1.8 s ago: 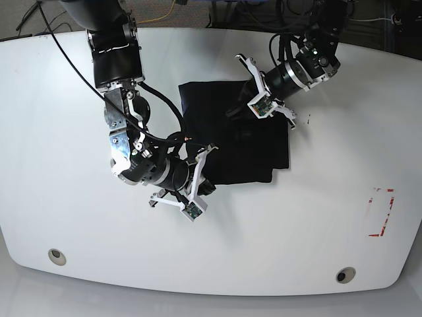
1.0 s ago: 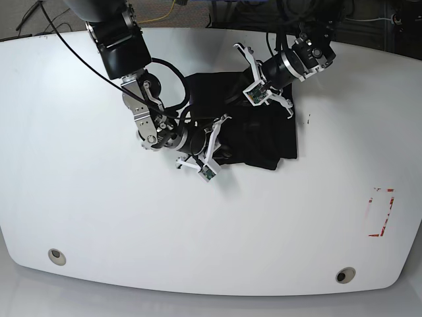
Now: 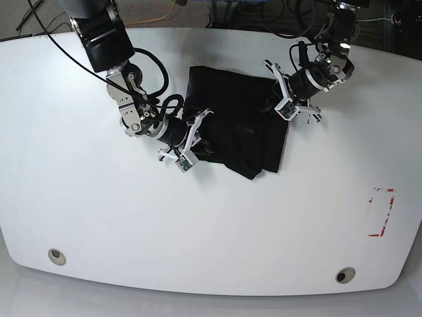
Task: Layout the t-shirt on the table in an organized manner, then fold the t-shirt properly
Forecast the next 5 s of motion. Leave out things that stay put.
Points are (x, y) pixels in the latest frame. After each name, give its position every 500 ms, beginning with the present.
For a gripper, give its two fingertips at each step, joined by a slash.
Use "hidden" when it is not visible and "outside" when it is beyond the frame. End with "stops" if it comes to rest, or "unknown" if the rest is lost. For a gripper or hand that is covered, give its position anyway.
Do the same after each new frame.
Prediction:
folded black t-shirt: (235, 120) (228, 116) (226, 116) (224, 116) (224, 116) (223, 118) (230, 125) (237, 129) stops
robot's left gripper: (267, 116)/(265, 114) (276, 137)/(274, 136) (272, 155)/(270, 153) (240, 124)/(238, 122) (224, 101)/(222, 99) (238, 110)/(237, 109) (262, 131)/(261, 130) (277, 145)/(275, 143) (275, 177)/(273, 175) (270, 177)/(268, 176) (250, 155)/(248, 154)
robot's right gripper: (212, 151)/(211, 152) (193, 141)/(192, 141) (192, 171)/(191, 171) (210, 175)/(209, 176) (207, 166)/(206, 166) (194, 154)/(193, 154) (186, 136)/(185, 137) (192, 147)/(192, 147) (181, 160)/(180, 160) (144, 173)/(143, 174) (136, 171)/(135, 172)

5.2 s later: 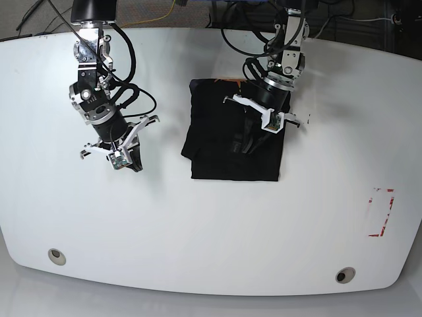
folded black t-shirt: (237, 129) (233, 132) (229, 133) (229, 133) (234, 133) (259, 134) (298, 131) (347, 129) (355, 127) stops
robot's left gripper: (249, 153)/(247, 152) (239, 156)/(235, 154) (233, 165)/(229, 163) (210, 161)/(207, 159) (215, 152)/(212, 150) (249, 151)/(246, 149) (296, 146)/(293, 145) (340, 146)/(337, 145) (350, 151)/(346, 149) (330, 170)/(327, 169) (283, 140)/(279, 138)
robot's right gripper: (137, 171)/(137, 171) (138, 167)/(137, 167) (138, 167)/(137, 167) (138, 167)/(137, 167) (138, 166)/(137, 167) (138, 166)/(137, 167) (140, 165)/(139, 165) (145, 162)/(144, 162) stops

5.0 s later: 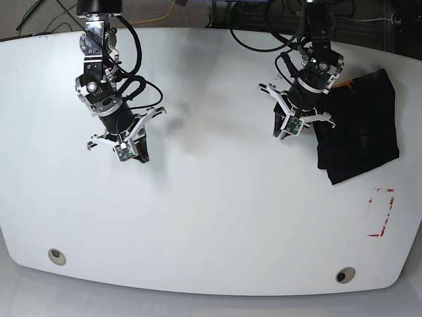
folded black t-shirt: (355, 127) (356, 128) (363, 130) (376, 133) (382, 133) (382, 133) (383, 133) (388, 132) (393, 130) (402, 123) (402, 123)
robot's left gripper: (282, 139)/(278, 137) (288, 120)/(285, 118) (321, 117)/(318, 116) (350, 111)/(347, 110) (348, 111)/(345, 111) (331, 147)/(327, 146) (324, 163)/(320, 162) (343, 158)/(339, 158) (373, 147)/(370, 147) (391, 140)/(388, 140) (387, 146)/(384, 146)

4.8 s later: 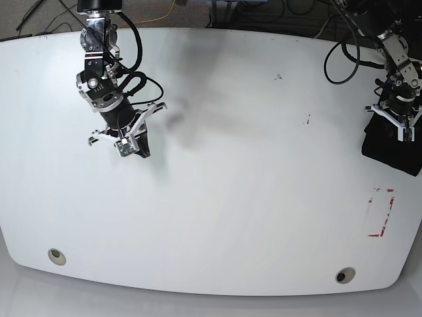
robot's left gripper: (393, 138)/(390, 138) (374, 165)/(370, 164) (357, 181)/(353, 181) (313, 156)/(310, 155) (311, 105)/(307, 104) (316, 58)/(315, 58) (314, 21)/(312, 21) (307, 3)/(306, 2) (309, 0)/outside outside (292, 4)/(291, 4)
robot's right gripper: (145, 157)/(144, 158) (145, 161)/(144, 161) (134, 165)/(133, 165) (116, 141)/(115, 142) (112, 101)/(111, 102) (111, 53)/(110, 54) (119, 9)/(118, 9) outside outside outside outside

